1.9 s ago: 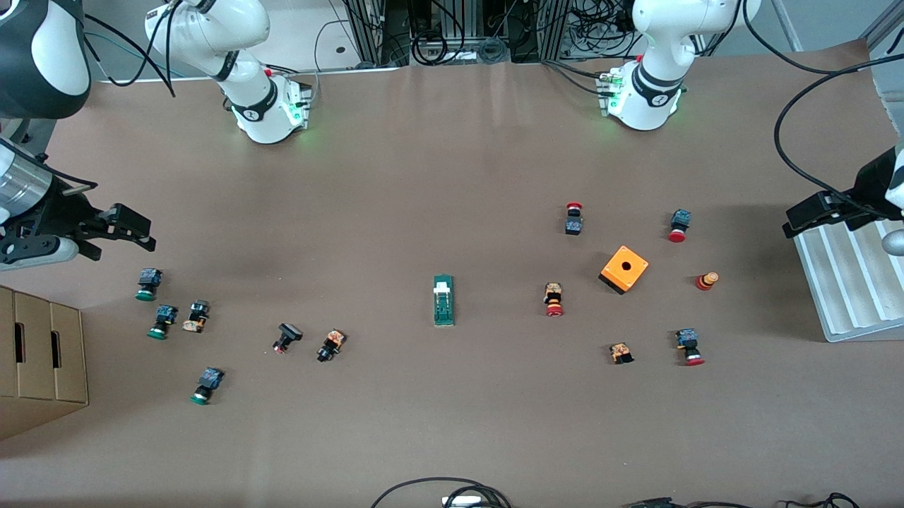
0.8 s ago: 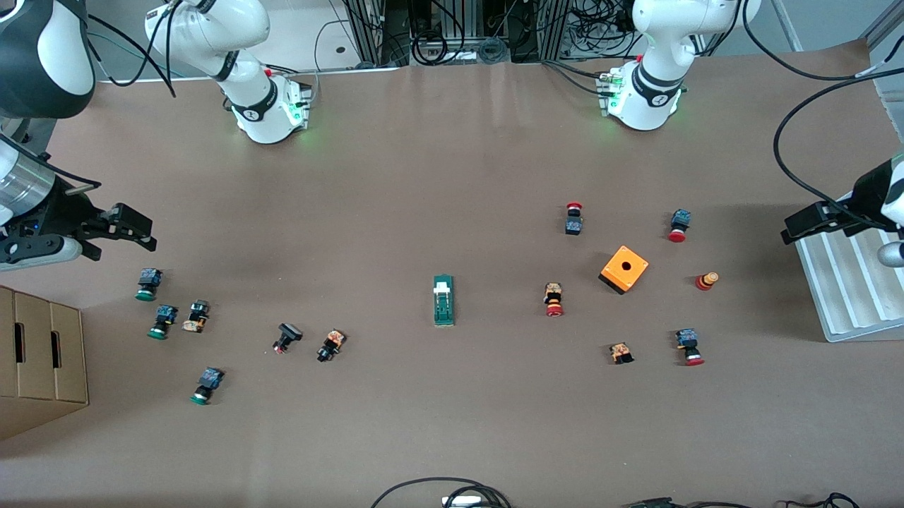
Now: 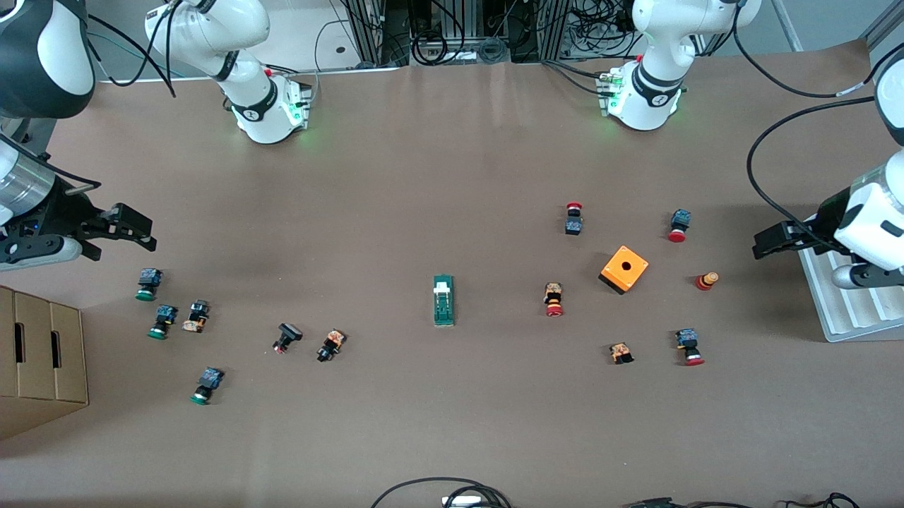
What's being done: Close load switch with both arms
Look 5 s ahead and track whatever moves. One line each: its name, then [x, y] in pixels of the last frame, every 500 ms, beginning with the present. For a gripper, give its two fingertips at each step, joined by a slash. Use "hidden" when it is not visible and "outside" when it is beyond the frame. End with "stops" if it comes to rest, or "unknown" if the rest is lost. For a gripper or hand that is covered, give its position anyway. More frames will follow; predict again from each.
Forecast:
robot's left gripper: [757, 254]/[813, 249] [725, 262]/[783, 262] [666, 259]/[725, 267] [603, 254]/[662, 260] [534, 250]/[592, 247] [473, 236]/[527, 228] [442, 232]/[492, 222] [421, 240]/[466, 233] [420, 256]/[461, 248] [422, 263]/[460, 257] [418, 269]/[456, 263]

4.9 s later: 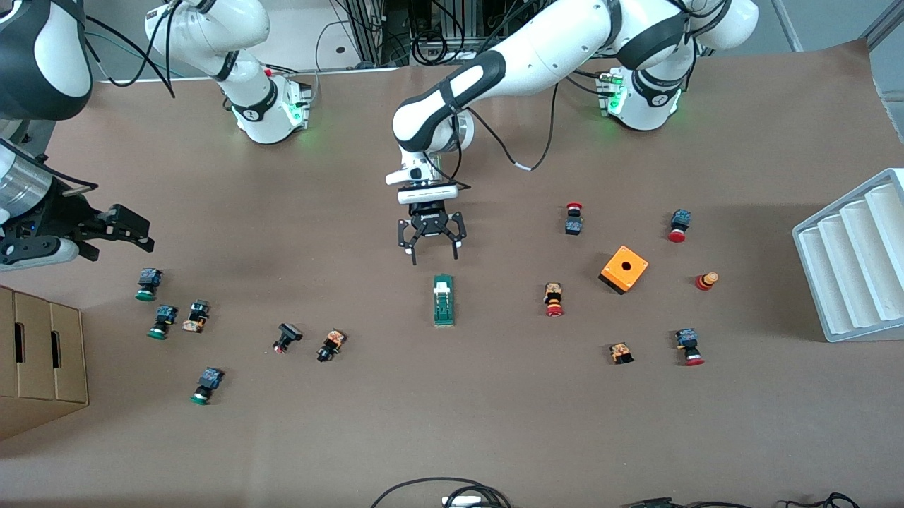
robot's left gripper: [418, 268]/[456, 262] [424, 272]/[461, 265] [426, 272]/[462, 266] [429, 278]/[464, 272] [429, 282]/[464, 276] [432, 288]/[467, 281] [431, 293]/[466, 287] stops
robot's right gripper: [101, 256]/[151, 248] [101, 256]/[151, 248] [100, 256]/[150, 248] [100, 256]/[150, 248] [117, 266]/[165, 258] [146, 275]/[190, 267] [198, 286]/[242, 285] [274, 282]/[314, 292] [338, 278]/[373, 296] [388, 275]/[417, 299] [413, 274]/[437, 301]

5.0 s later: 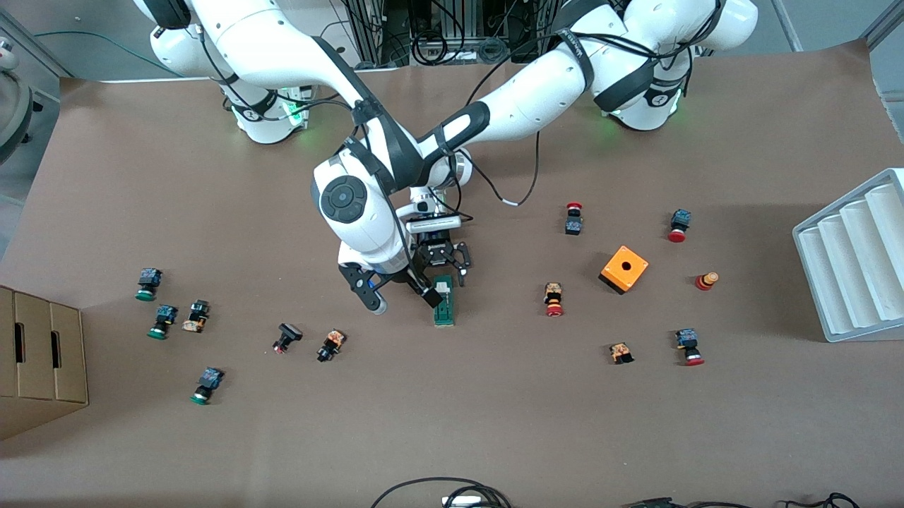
robot's right gripper: [412, 274]/[436, 301] [427, 271]/[446, 301] [439, 272]/[454, 303] [438, 276]/[449, 309] [436, 280]/[445, 313] [438, 283]/[445, 312] [443, 280]/[451, 309] [442, 282]/[448, 308] [440, 280]/[446, 306] [440, 279]/[446, 300] [444, 274]/[450, 295]

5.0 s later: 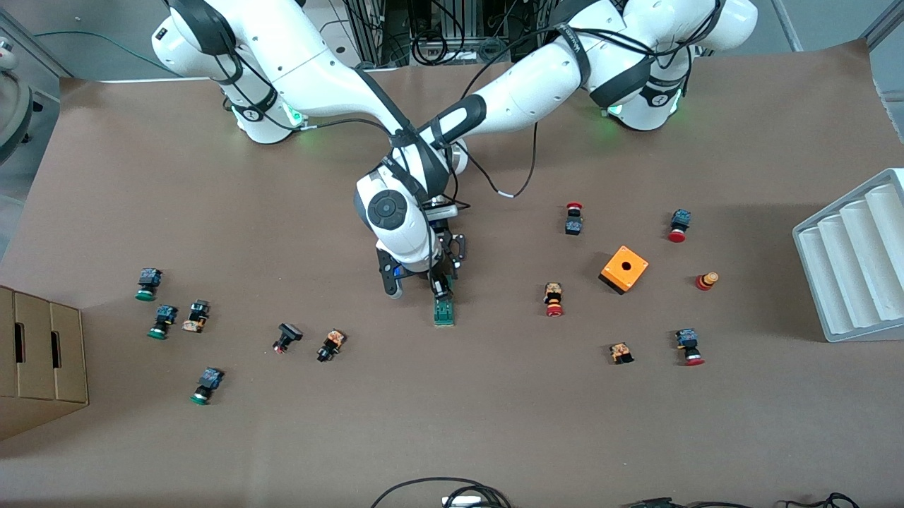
white lever of green load switch: [442, 289] [442, 289] [442, 289] [442, 290] [442, 290] [442, 291] [441, 292] [441, 293] [441, 300] [441, 309] [442, 316]
robot's right gripper: [444, 274]/[450, 295] [444, 275]/[450, 295] [444, 279]/[449, 296] [443, 282]/[448, 296] [444, 284]/[447, 294] [444, 284]/[447, 294] [443, 284]/[446, 294] [444, 284]/[446, 293] [442, 294]/[444, 302] [443, 301]/[444, 309] [447, 308]/[448, 316]

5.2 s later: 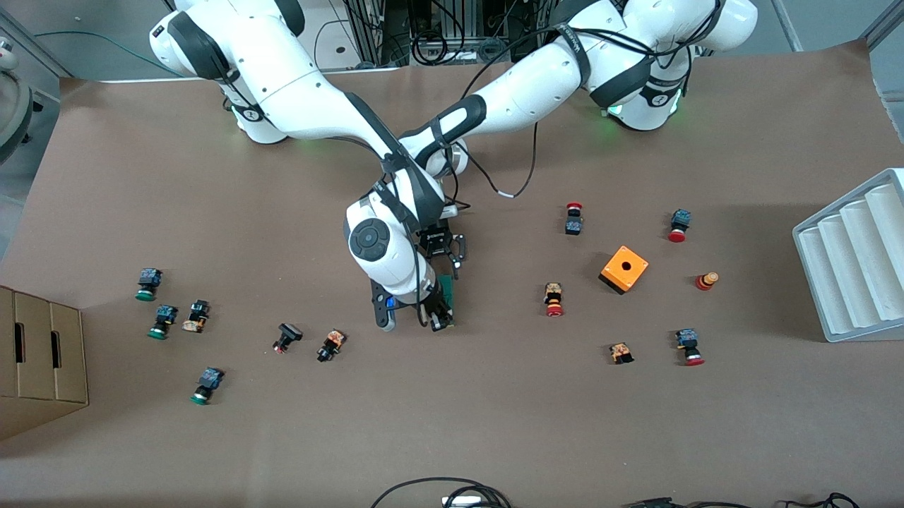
robot's left gripper: [435, 286]/[457, 281] [435, 286]/[457, 281] [436, 286]/[458, 282] [433, 287]/[461, 281] [431, 288]/[466, 280] [425, 287]/[461, 279] [408, 278]/[446, 271] [406, 275]/[445, 267] [403, 267]/[445, 261] [408, 260]/[452, 254] [414, 255]/[460, 251]
robot's right gripper: [447, 312]/[449, 320] [447, 320]/[449, 327] [447, 321]/[449, 329] [427, 319]/[433, 349] [325, 289]/[348, 322] [218, 255]/[254, 270] [115, 238]/[162, 235] [86, 239]/[134, 233] [84, 242]/[133, 236] [76, 242]/[127, 236] [75, 246]/[126, 238]

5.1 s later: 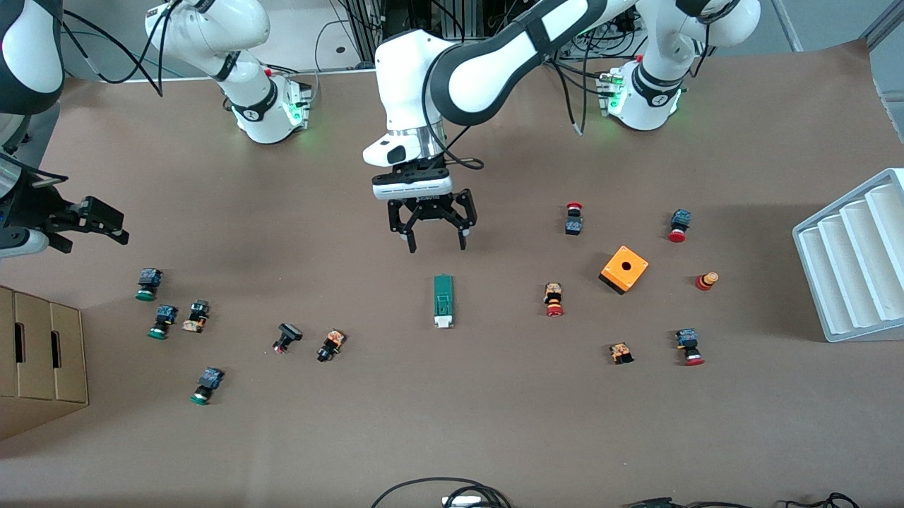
robot's left gripper: [417, 255]/[463, 251] [433, 250]/[483, 249] [462, 248]/[518, 250] [505, 254]/[565, 261] [547, 257]/[608, 265] [607, 266]/[670, 271] [680, 265]/[743, 264] [756, 260]/[816, 251] [787, 250]/[846, 240] [778, 258]/[834, 249] [777, 242]/[834, 233]
robot's right gripper: [74, 248]/[125, 240] [65, 258]/[119, 250] [62, 261]/[116, 253] stops

